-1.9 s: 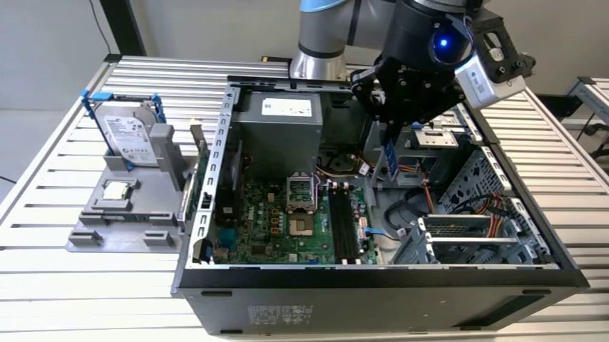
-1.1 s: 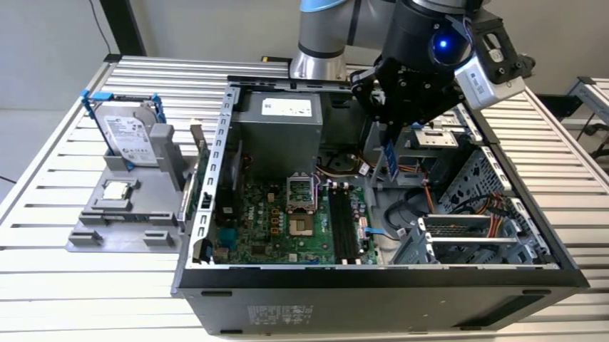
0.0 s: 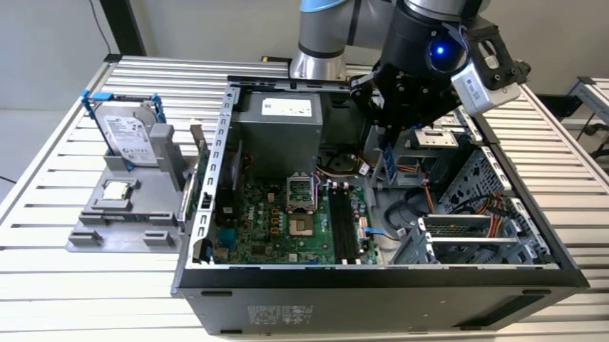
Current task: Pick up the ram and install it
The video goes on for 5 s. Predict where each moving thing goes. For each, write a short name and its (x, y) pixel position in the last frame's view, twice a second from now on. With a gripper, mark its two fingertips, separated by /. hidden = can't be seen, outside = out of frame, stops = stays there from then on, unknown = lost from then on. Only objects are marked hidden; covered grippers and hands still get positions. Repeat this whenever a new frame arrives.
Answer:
blue RAM stick: (387, 160) (386, 164) (384, 168) (383, 173) (381, 176) (379, 181) (377, 183) (375, 187) (373, 190) (371, 193) (370, 196)
gripper: (386, 144)/(386, 144) (384, 148)/(384, 148) (382, 153)/(382, 153) (380, 158)/(380, 158) (379, 163)/(379, 163) (377, 167)/(377, 167) (376, 171)/(376, 171) (374, 175)/(374, 175) (372, 179)/(372, 179) (370, 183)/(370, 183) (367, 187)/(367, 187)

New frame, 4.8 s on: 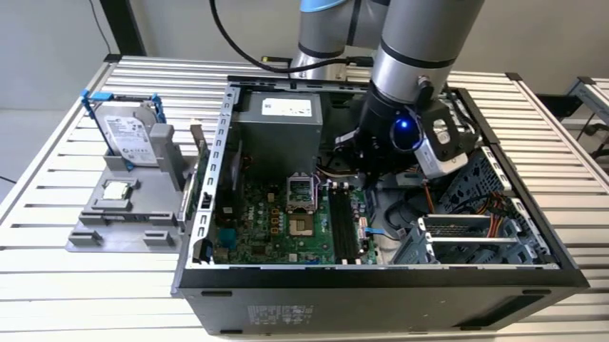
blue RAM stick: (370, 195) (369, 199) (368, 202) (367, 206) (366, 211) (365, 214) (364, 218) (362, 221) stops
gripper: (368, 185)/(368, 185) (366, 189)/(366, 189) (366, 192)/(366, 192) (365, 196)/(365, 196) (365, 201)/(365, 201) (364, 204)/(364, 204) (362, 208)/(362, 208) (361, 211)/(361, 211) stops

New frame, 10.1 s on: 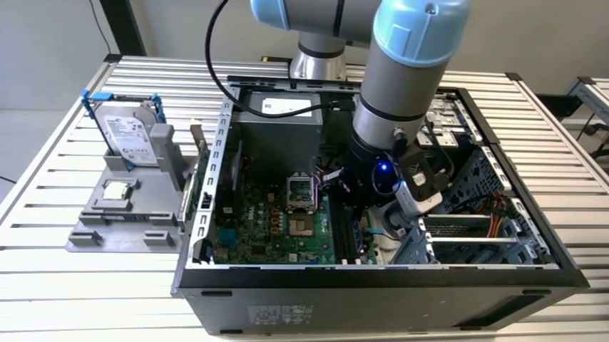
gripper: (355, 216)/(355, 216) (355, 218)/(355, 218) (355, 218)/(355, 218) (355, 218)/(355, 218) (354, 219)/(354, 219) (354, 219)/(354, 219) (354, 220)/(354, 220) (354, 220)/(354, 220) (381, 216)/(329, 214) (385, 209)/(331, 207) (389, 200)/(333, 199)

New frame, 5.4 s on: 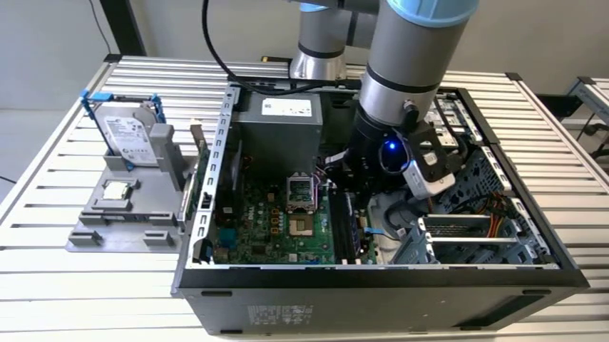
gripper: (389, 200)/(333, 198) (359, 204)/(359, 204) (359, 204)/(359, 204) (359, 204)/(359, 204) (359, 204)/(359, 204) (359, 204)/(359, 204) (358, 200)/(358, 200) stops

